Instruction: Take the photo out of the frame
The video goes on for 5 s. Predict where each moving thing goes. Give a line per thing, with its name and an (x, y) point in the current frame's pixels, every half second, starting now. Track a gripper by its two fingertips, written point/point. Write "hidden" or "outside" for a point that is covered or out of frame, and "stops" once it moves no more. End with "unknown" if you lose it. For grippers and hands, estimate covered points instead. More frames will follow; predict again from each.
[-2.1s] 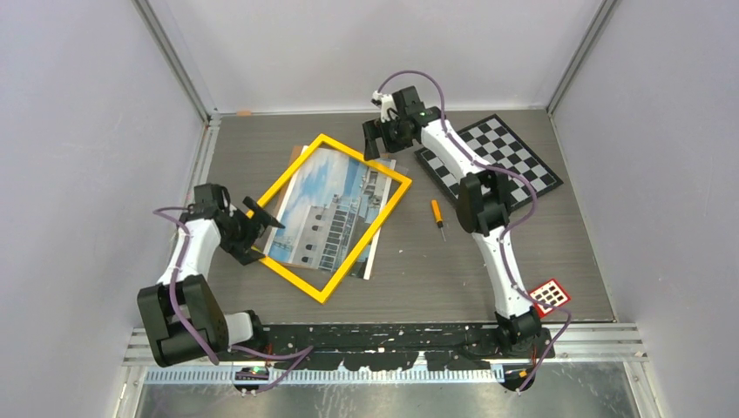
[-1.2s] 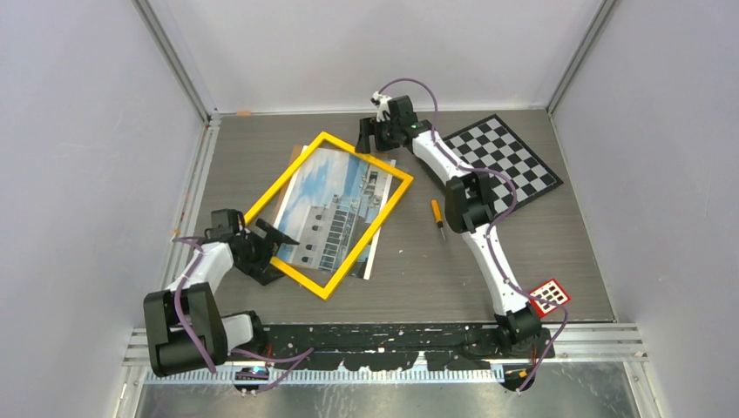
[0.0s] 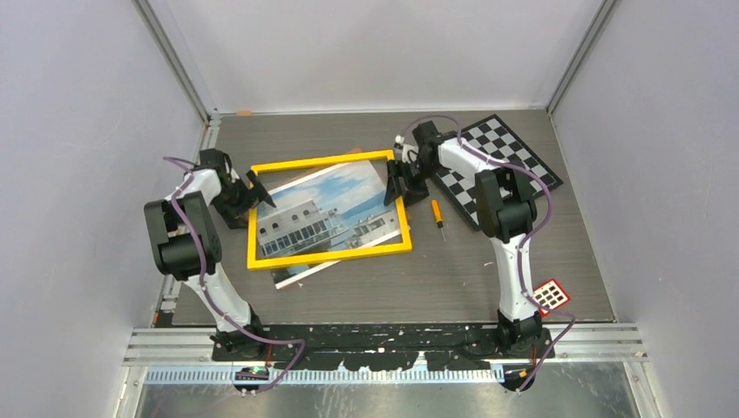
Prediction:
robot's left gripper: (252, 226)/(275, 206) (252, 215)/(279, 202) (253, 218)/(270, 213) (252, 235)/(264, 231) (250, 237)/(270, 230) (282, 202)/(306, 220) (351, 249)/(355, 282) (354, 249)/(358, 282) (346, 242)/(352, 268) stops
robot's right gripper: (385, 207)/(402, 208) (386, 254)/(405, 256) (390, 230)/(406, 229) (389, 216)/(405, 214) (387, 215)/(405, 212) (389, 205)/(412, 206) (403, 207)/(426, 212) stops

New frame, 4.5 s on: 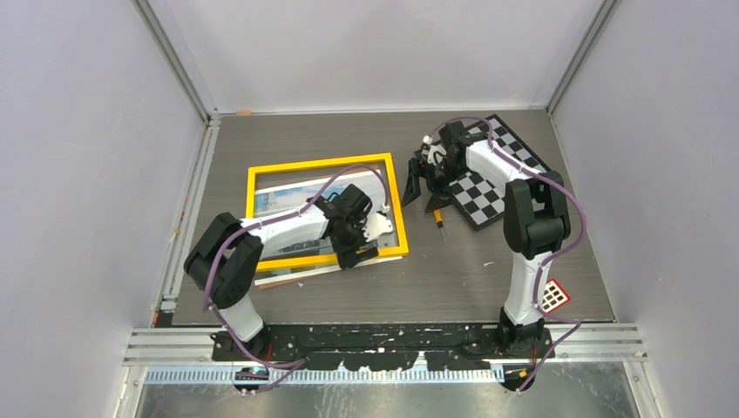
robot's left gripper: (344, 238)/(353, 265) (342, 238)/(350, 262) (339, 234)/(347, 260) (330, 242)/(334, 271) stops

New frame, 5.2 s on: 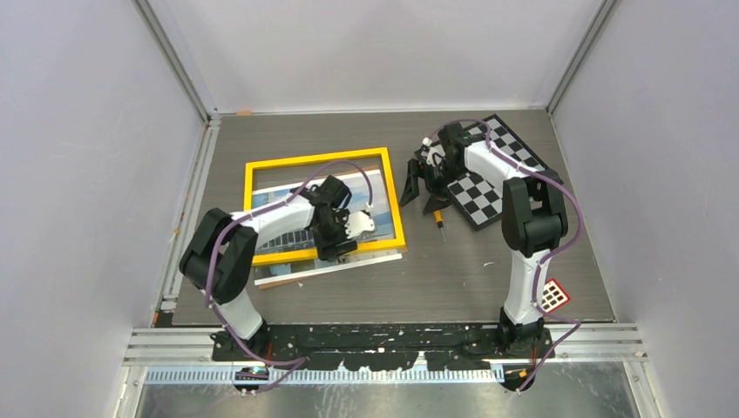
yellow picture frame: (320, 204) (320, 204) (320, 204) (319, 202) (319, 198) (319, 193) stops
robot's left gripper: (329, 241)/(333, 260) (329, 242)/(332, 270) (328, 242)/(332, 270) (327, 245)/(330, 265) (325, 241)/(328, 255) (323, 234)/(326, 243) (318, 226)/(323, 237) (321, 223)/(332, 243) (335, 238)/(342, 259) (335, 243)/(342, 264) (339, 243)/(344, 265)
robot's right gripper: (401, 205)/(423, 212) (401, 206)/(423, 214) (401, 206)/(423, 214) (401, 206)/(423, 214) (401, 209)/(423, 216) (404, 218)/(424, 226) (406, 232)/(421, 238) (401, 247)/(412, 248) (391, 254)/(400, 256) (389, 252)/(396, 255) (399, 249)/(407, 252)

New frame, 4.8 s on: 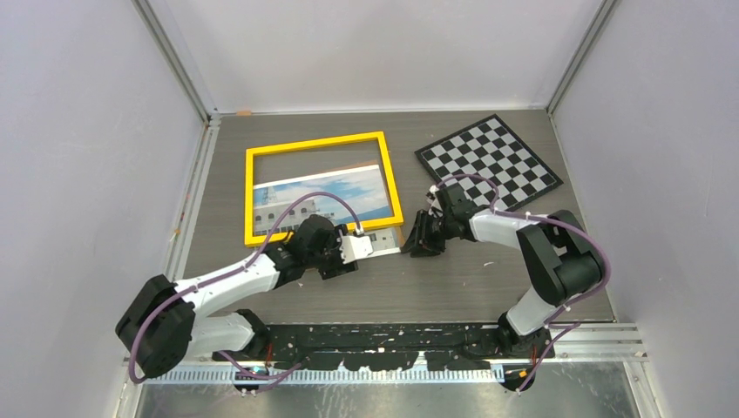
photo of building and sky: (322, 218) (322, 218) (322, 218) (322, 217) (322, 216) (322, 216) (322, 215) (325, 227) (321, 231) (309, 219) (248, 159)
robot's left gripper: (338, 243)/(344, 265) (340, 242)/(346, 264) (343, 241)/(349, 264) (356, 235)/(361, 258) (366, 232)/(370, 249) (351, 237)/(353, 248) (337, 247)/(337, 247) (335, 257)/(335, 258) (327, 254)/(327, 255) (288, 209)/(289, 209) (236, 136)/(237, 137)
robot's right gripper: (403, 251)/(411, 254) (393, 246)/(399, 249) (396, 249)/(396, 249) (394, 240)/(394, 240) (394, 234)/(394, 234) (396, 235)/(396, 235) (396, 235)/(396, 236) (403, 215)/(420, 222) (408, 193)/(426, 195) (402, 176)/(421, 177) (359, 196)/(377, 192)

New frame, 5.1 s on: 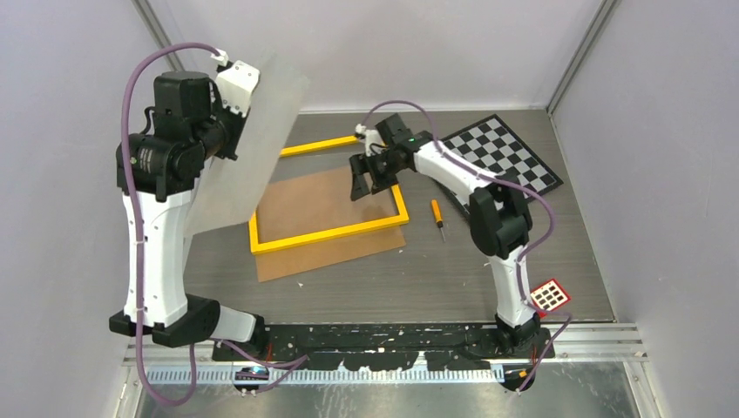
yellow picture frame: (322, 191) (322, 191) (333, 207) stops
photo of building and sky: (240, 151) (232, 147) (249, 147) (277, 160) (320, 191) (323, 201) (323, 210) stops
robot's left gripper: (232, 132)/(233, 132) (227, 123)/(228, 123) (241, 129)/(242, 130) (296, 170)/(297, 171) (331, 214)/(331, 215) (335, 224)/(335, 227) (304, 185)/(328, 208) (230, 215)/(259, 208) (247, 217)/(272, 209) (260, 213)/(285, 207) (245, 192)/(273, 190)
robot's right gripper: (352, 199)/(371, 193) (340, 233)/(350, 224) (347, 259)/(356, 251) (363, 210)/(381, 205) (409, 200)/(428, 205) (410, 208)/(429, 213) (407, 201)/(427, 206) (397, 198)/(422, 202) (386, 200)/(411, 199) (381, 203)/(406, 199) (389, 191)/(414, 188)

